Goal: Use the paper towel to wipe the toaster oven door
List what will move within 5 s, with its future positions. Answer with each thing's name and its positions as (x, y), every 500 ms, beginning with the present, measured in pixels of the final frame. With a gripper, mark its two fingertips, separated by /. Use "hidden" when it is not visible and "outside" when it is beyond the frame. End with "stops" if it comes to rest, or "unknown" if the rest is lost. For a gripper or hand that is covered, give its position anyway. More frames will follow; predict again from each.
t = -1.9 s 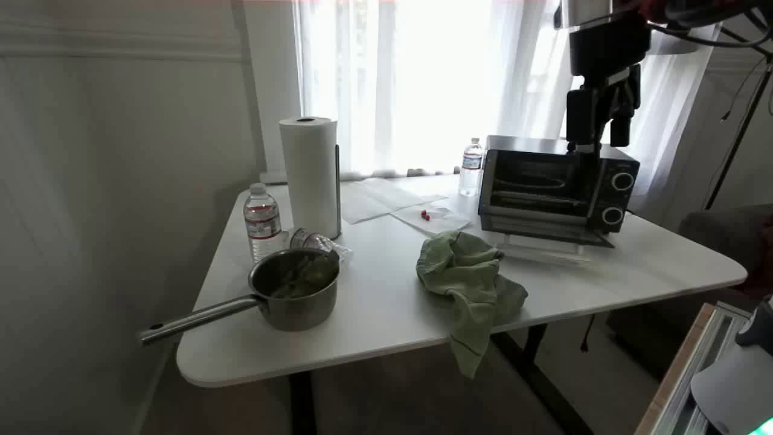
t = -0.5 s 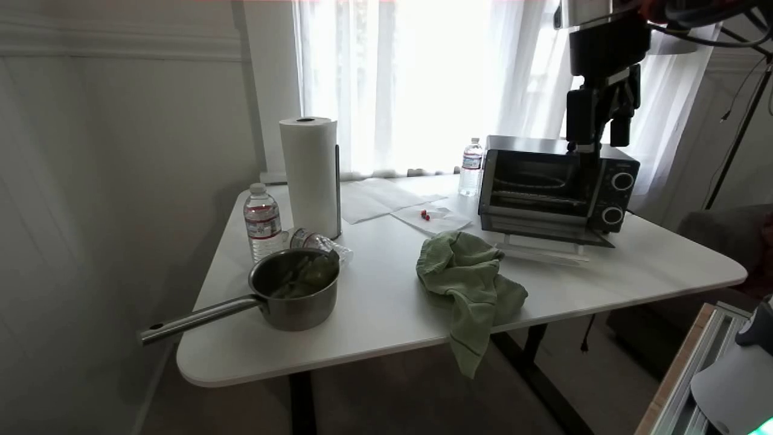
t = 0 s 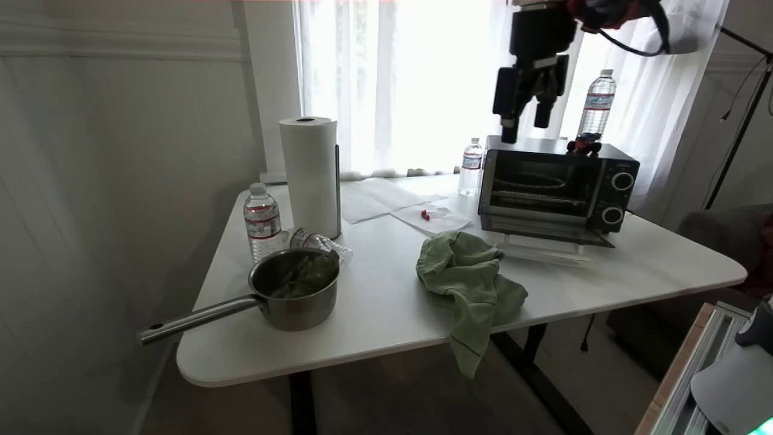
gripper: (541, 127)/(511, 141) (467, 113)/(438, 120) (431, 120)/(404, 125) (425, 124)/(398, 128) (411, 143)/(382, 146) (388, 168)/(360, 171) (382, 187)/(355, 190) (377, 197)/(351, 200) (372, 204)/(351, 207) (368, 205)/(357, 207) (368, 201)/(368, 201)

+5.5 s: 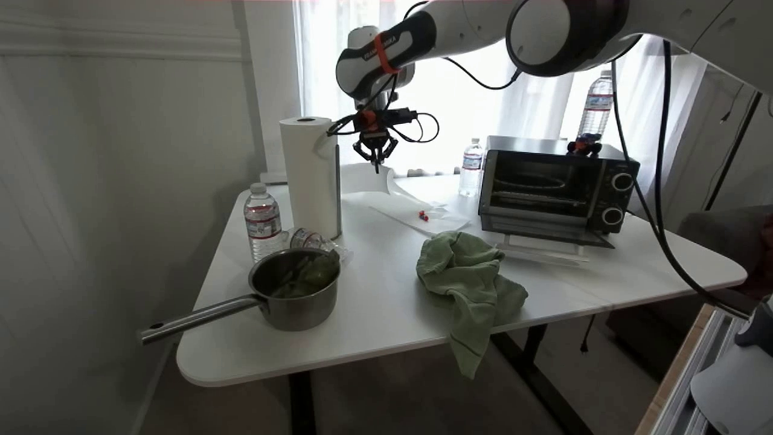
white paper towel sheet: (383, 184) (395, 173) (395, 155) (410, 153) (460, 169) (508, 184) (511, 188) (514, 200) (518, 213) (521, 225) (515, 224)
gripper: (380, 170)/(379, 170) (397, 149)/(396, 149) (402, 131)/(402, 131) (424, 121)/(423, 121) (477, 131)/(477, 131) (526, 151)/(526, 151) (527, 151)/(526, 151) (536, 160)/(536, 160) (549, 184)/(548, 184) (534, 202)/(533, 202) (528, 210)/(527, 210)

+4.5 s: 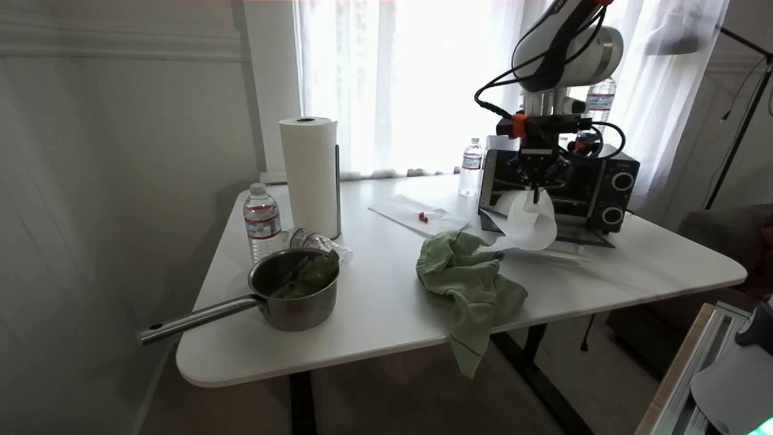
white paper towel sheet: (522, 225) (515, 224) (506, 223) (502, 225) (515, 227) (538, 231) (578, 239) (588, 240) (574, 238) (549, 235) (528, 234)
gripper: (535, 201)/(535, 201) (528, 210)/(528, 210) (519, 213)/(519, 213) (510, 222)/(510, 222) (523, 227)/(523, 227) (545, 227)/(544, 227) (578, 228)/(578, 228) (595, 232)/(595, 232) (573, 232)/(572, 232) (546, 230)/(546, 230) (521, 229)/(521, 229)

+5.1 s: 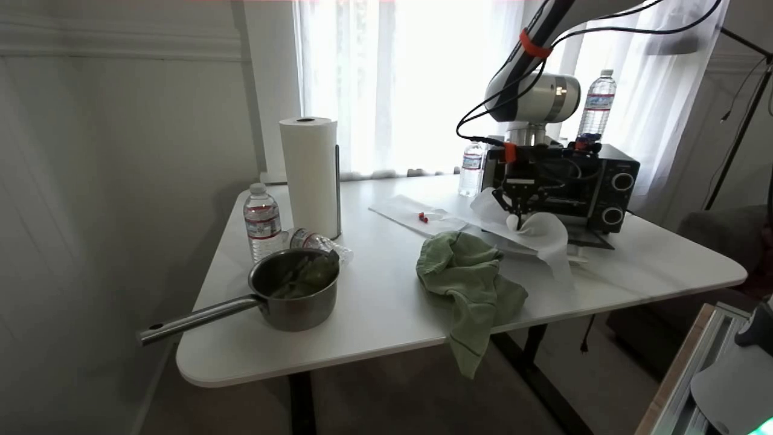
white paper towel sheet: (525, 234) (511, 226) (511, 223) (534, 227) (570, 235) (581, 241) (559, 240) (531, 241) (507, 234) (451, 204) (431, 187)
gripper: (519, 229)/(518, 229) (508, 225)/(507, 225) (499, 220)/(499, 220) (523, 222)/(523, 222) (560, 228)/(560, 228) (586, 234)/(586, 234) (564, 231)/(564, 231) (527, 230)/(527, 230) (494, 221)/(494, 221) (453, 170)/(453, 170) (443, 156)/(442, 156)

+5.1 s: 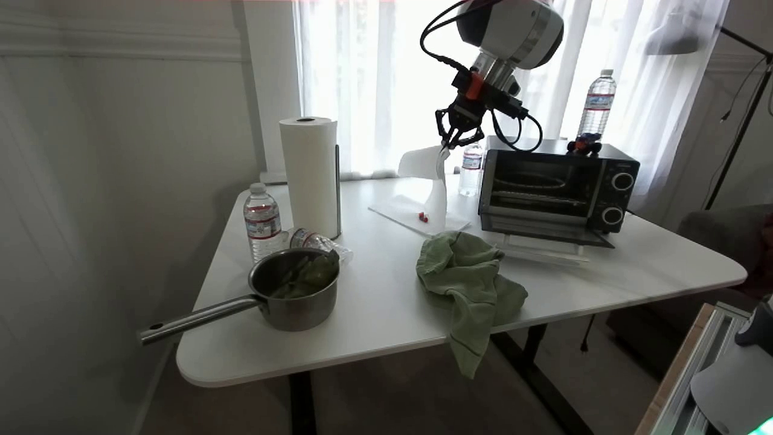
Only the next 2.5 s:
white paper towel sheet: (429, 184) (428, 190) (427, 197) (427, 207) stops
gripper: (443, 156)/(442, 156) (425, 153)/(425, 153) (413, 170)/(413, 170) (413, 176)/(404, 170) (424, 161)/(401, 148) (457, 153)/(426, 141)

